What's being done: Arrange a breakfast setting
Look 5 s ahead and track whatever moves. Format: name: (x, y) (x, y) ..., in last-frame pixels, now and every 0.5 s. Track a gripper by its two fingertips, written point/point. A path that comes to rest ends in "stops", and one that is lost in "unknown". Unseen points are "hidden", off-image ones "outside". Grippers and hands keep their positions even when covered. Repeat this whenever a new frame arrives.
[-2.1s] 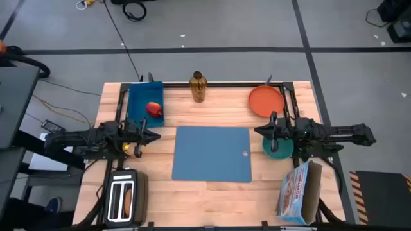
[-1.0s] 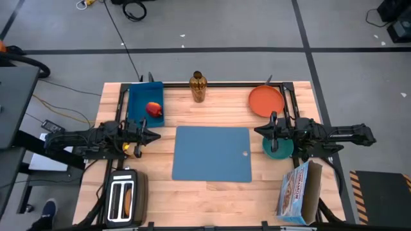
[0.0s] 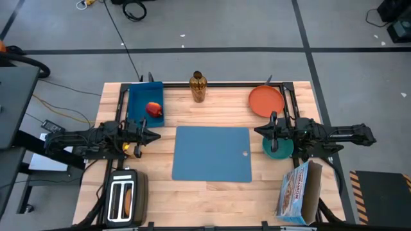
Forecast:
green bowl: (278, 146) (278, 146) (278, 146) (278, 146) (278, 146) (278, 146) (278, 146) (278, 146) (272, 141) (265, 134) (251, 134)
robot's right gripper: (254, 129)/(254, 128) (254, 129)/(254, 128) (254, 129)/(254, 128) (255, 128)/(255, 127) (254, 127)/(254, 127) (250, 139)/(250, 139) (262, 151)/(266, 148) (259, 151)/(266, 149) (262, 151)/(264, 151) (260, 147)/(260, 147) (238, 140)/(238, 140)

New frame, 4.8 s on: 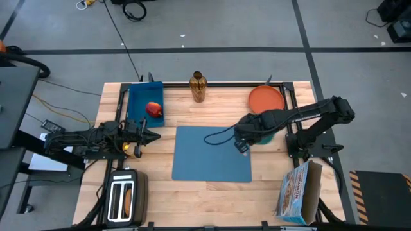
green bowl: (260, 130) (236, 139) (213, 148) (212, 149) (212, 149) (212, 149) (216, 150) (218, 149) stops
robot's right gripper: (246, 139)/(247, 139) (227, 151)/(227, 151) (224, 158)/(223, 158) (223, 161)/(222, 160) (229, 159)/(226, 156) (216, 151)/(215, 147) (225, 150)/(224, 146) (226, 143)/(226, 139) (240, 120)/(241, 117) (251, 115)/(255, 111) (251, 112)/(255, 108)

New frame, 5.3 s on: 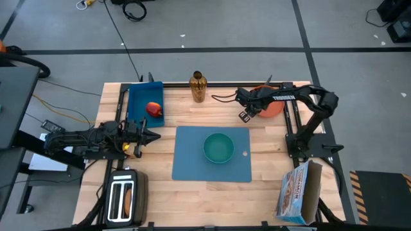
orange plate: (266, 101) (266, 101) (253, 99) (235, 103) (197, 130) (189, 151) (186, 166) stops
robot's left gripper: (161, 136)/(161, 137) (161, 136)/(161, 137) (159, 133)/(158, 134) (156, 130)/(156, 131) (152, 125)/(152, 126) (149, 128)/(149, 129) (151, 130)/(151, 131) (156, 131)/(155, 131) (157, 131)/(156, 132) (165, 135)/(165, 136) (171, 140)/(171, 141)
robot's right gripper: (251, 112)/(254, 109) (253, 111)/(253, 110) (251, 110)/(251, 110) (235, 122)/(235, 121) (207, 150)/(206, 150) (194, 182)/(194, 182) (198, 182)/(197, 182) (200, 182)/(200, 181) (203, 185)/(200, 179) (236, 167)/(237, 160) (237, 155)/(239, 149)

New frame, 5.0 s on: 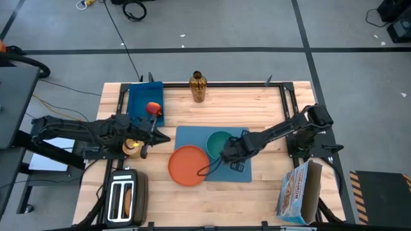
robot's left gripper: (171, 140)/(171, 141) (173, 139)/(172, 140) (173, 139)/(172, 140) (173, 139)/(172, 140) (173, 139)/(172, 140) (173, 122)/(173, 123) (172, 115)/(172, 116) (173, 119)/(173, 120) (173, 127)/(173, 127) (179, 126)/(179, 127) (179, 118)/(179, 118)
robot's right gripper: (237, 155)/(239, 149) (242, 161)/(244, 155) (247, 154)/(249, 149) (246, 152)/(248, 146) (245, 153)/(246, 147) (241, 146)/(242, 139) (219, 122)/(222, 112) (196, 92)/(202, 81) (199, 74)/(203, 66) (197, 76)/(200, 69) (196, 75)/(197, 72)

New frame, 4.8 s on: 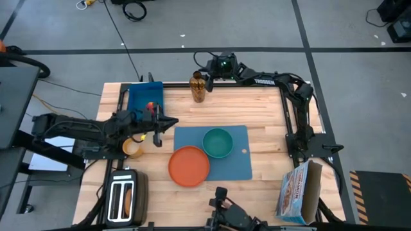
metal spoon: (198, 86) (198, 87) (195, 82) (212, 64) (239, 99) (239, 123) (240, 147) (241, 157) stops
robot's right gripper: (197, 75)/(198, 70) (195, 74)/(196, 73) (195, 68)/(195, 67) (215, 49)/(215, 49) (238, 82)/(239, 82) (245, 130)/(245, 129) (242, 141)/(242, 141) (238, 141)/(240, 141) (239, 140)/(240, 140) (238, 141)/(240, 140) (239, 137)/(241, 136)

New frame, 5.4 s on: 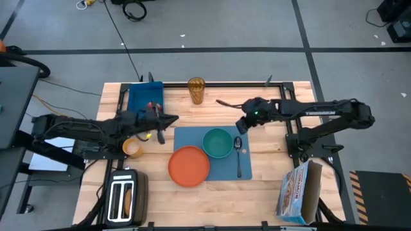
red apple: (153, 109) (153, 109) (153, 109) hidden hidden hidden hidden (144, 109) (157, 111) (171, 117) (182, 127)
robot's left gripper: (179, 116)/(179, 117) (163, 108)/(164, 109) (154, 110)/(157, 118) (160, 111)/(160, 117) (161, 111)/(161, 117) (161, 113)/(160, 119) (157, 115)/(157, 116) (154, 110)/(154, 110) (154, 105)/(154, 106) (181, 117)/(181, 118) (187, 127)/(187, 128)
robot's right gripper: (236, 123)/(238, 121) (230, 114)/(233, 109) (229, 112)/(234, 101) (230, 115)/(234, 104) (232, 120)/(236, 110) (232, 122)/(236, 112) (232, 122)/(236, 112) (231, 121)/(235, 111) (230, 118)/(234, 107) (227, 116)/(231, 105) (227, 128)/(230, 117)

